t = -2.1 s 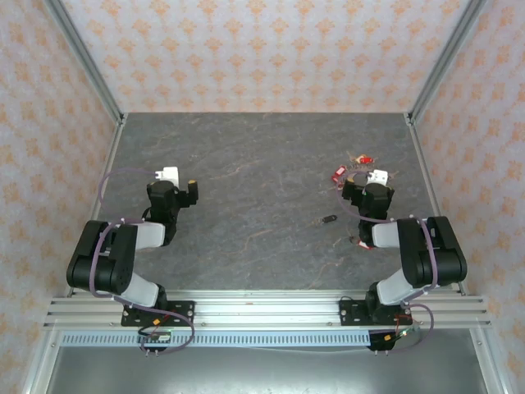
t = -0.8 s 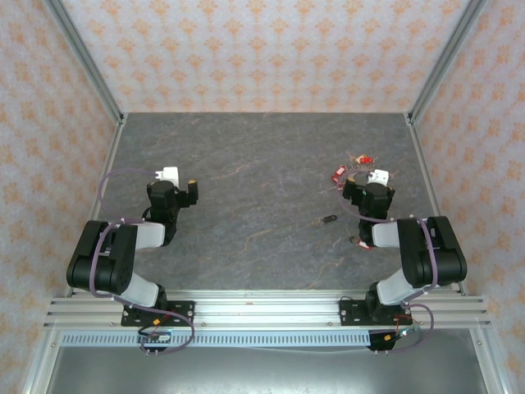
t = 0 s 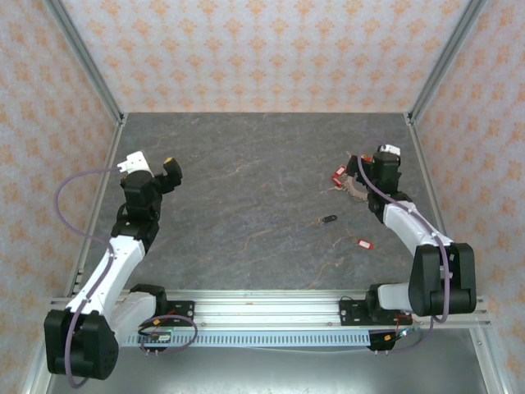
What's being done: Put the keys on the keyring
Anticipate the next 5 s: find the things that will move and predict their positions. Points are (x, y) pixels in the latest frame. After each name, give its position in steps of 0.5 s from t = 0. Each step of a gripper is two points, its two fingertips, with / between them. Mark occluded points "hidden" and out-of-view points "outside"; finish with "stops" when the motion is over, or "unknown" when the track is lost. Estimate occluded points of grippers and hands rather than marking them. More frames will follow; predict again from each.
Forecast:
metal keyring disc with tagged keys: (363, 182) (363, 182) (363, 182) (363, 182) (354, 183) (339, 184) (298, 198) (265, 214) (255, 220) stops
robot's left gripper: (139, 172)/(169, 161) (154, 185)/(179, 172) (168, 188)/(191, 175) (170, 191)/(194, 178) (172, 191)/(196, 179) (172, 194)/(196, 182) (178, 197)/(202, 186) (181, 205)/(201, 194) (231, 212)/(237, 211) (238, 216)/(242, 215) (237, 216)/(237, 216)
robot's right gripper: (357, 161)/(384, 171) (356, 163)/(375, 177) (352, 164)/(369, 177) (350, 167)/(367, 178) (343, 168)/(357, 176) (315, 174)/(328, 179) (266, 195)/(281, 196) (234, 221)/(249, 221) (281, 204)/(291, 208) (272, 210)/(281, 214) (272, 210)/(279, 213)

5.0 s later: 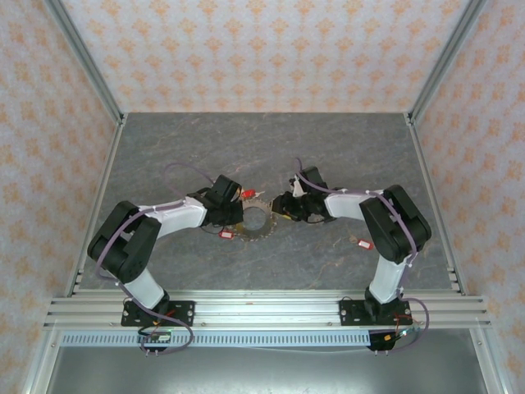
robot's left gripper: (237, 216)/(237, 216) (236, 210)/(236, 210) (237, 210)/(237, 210) (237, 216)/(237, 216) (238, 219)/(238, 219) (240, 219)/(240, 219) (234, 218)/(239, 217) (225, 227)/(232, 227) (232, 223)/(234, 223) stops
robot's right gripper: (272, 210)/(279, 213) (267, 206)/(273, 209) (269, 204)/(274, 208) (275, 198)/(282, 201) (265, 202)/(271, 204) (266, 207)/(270, 208) (273, 204)/(280, 205) (264, 207)/(273, 207) (265, 206)/(272, 206) (270, 203)/(274, 204) (269, 200)/(273, 202)

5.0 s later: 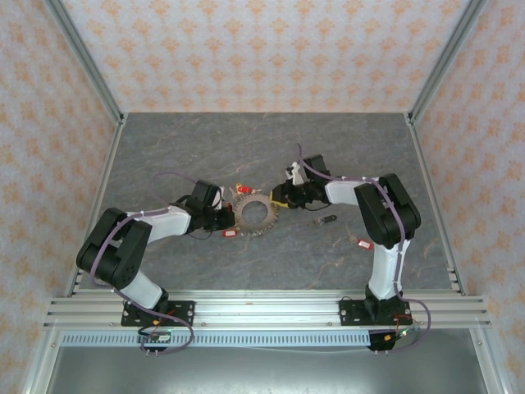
metal keyring disc with tagged keys: (255, 213) (255, 213) (257, 200) (258, 190) (257, 187) (253, 181) (249, 172) (252, 176) (254, 179) (255, 182) (255, 183)
robot's left gripper: (234, 221)/(234, 221) (234, 220)/(234, 220) (213, 209)/(232, 204) (224, 203)/(240, 191) (242, 197)/(255, 185) (247, 181)/(249, 180) (245, 170)/(247, 169) (247, 171)/(248, 172) (252, 173)/(254, 175) (252, 176)/(253, 178) (253, 177)/(254, 179)
robot's right gripper: (269, 200)/(273, 202) (272, 202)/(272, 203) (277, 191)/(277, 191) (276, 175)/(276, 175) (274, 172)/(274, 172) (275, 173)/(275, 173) (284, 164)/(287, 166) (302, 181)/(307, 177) (290, 204)/(295, 198) (283, 206)/(286, 201) (279, 208)/(280, 205)

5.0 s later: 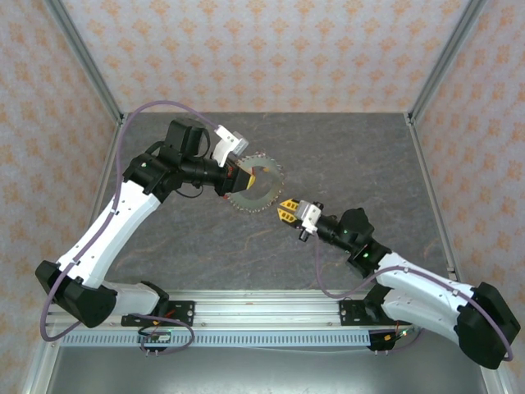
metal keyring disc with tagged keys: (255, 183) (256, 182) (255, 181) (255, 181) (256, 181) (256, 181) (256, 181) (256, 181) (256, 180) (253, 182) (252, 197)
robot's left gripper: (253, 178)/(254, 179) (253, 177)/(254, 178) (252, 176)/(253, 177) (253, 177)/(254, 178) (253, 175)/(254, 177) (253, 175)/(255, 177) (253, 175)/(255, 177) (253, 175)/(255, 177) (253, 175)/(255, 177) (250, 176)/(252, 177) (238, 194)/(245, 193)
robot's right gripper: (279, 208)/(281, 205) (274, 213)/(276, 210) (270, 213)/(272, 208) (274, 206)/(276, 201) (276, 203)/(278, 198) (275, 202)/(278, 197) (272, 204)/(277, 197) (274, 201)/(277, 196) (276, 197)/(277, 196) (277, 197)/(277, 197) (278, 203)/(278, 203)

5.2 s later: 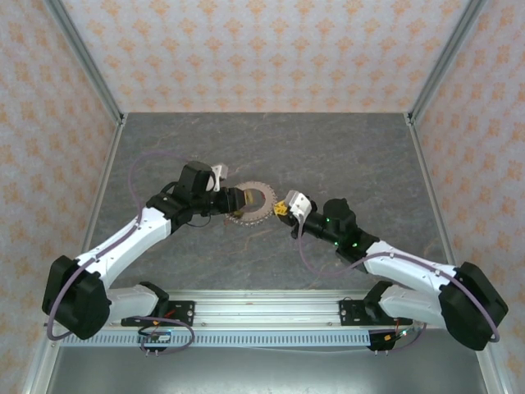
metal keyring disc with tagged keys: (252, 204) (271, 230) (266, 230) (260, 228) (258, 227) (258, 229) (258, 229) (258, 225) (254, 219) stops
robot's left gripper: (235, 201)/(245, 199) (228, 220)/(240, 216) (213, 195)/(228, 196) (235, 192)/(244, 199) (251, 207)/(254, 213) (256, 210)/(257, 215) (257, 211)/(258, 215) (258, 211)/(258, 211) (250, 202)/(250, 202) (248, 207)/(248, 207) (248, 207)/(248, 207)
robot's right gripper: (276, 207)/(276, 207) (272, 212)/(272, 212) (267, 217)/(267, 217) (261, 213)/(261, 213) (260, 211)/(260, 211) (260, 215)/(260, 215) (260, 214)/(260, 214) (260, 214)/(260, 210) (287, 187)/(293, 182) (321, 214)/(327, 215) (316, 210)/(324, 211)

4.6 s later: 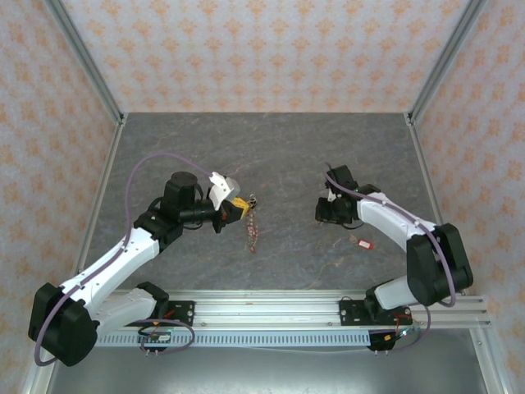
key with black tag: (326, 220) (326, 220) (326, 220) (324, 222) (324, 222) (319, 222) (319, 222) (318, 224) stops
robot's right gripper: (320, 215)/(327, 216) (316, 212)/(323, 212) (318, 218)/(324, 218) (320, 221)/(323, 221) (319, 220)/(327, 220) (318, 222)/(322, 222) (317, 221)/(324, 221) (314, 221)/(320, 221) (314, 225)/(319, 224) stops

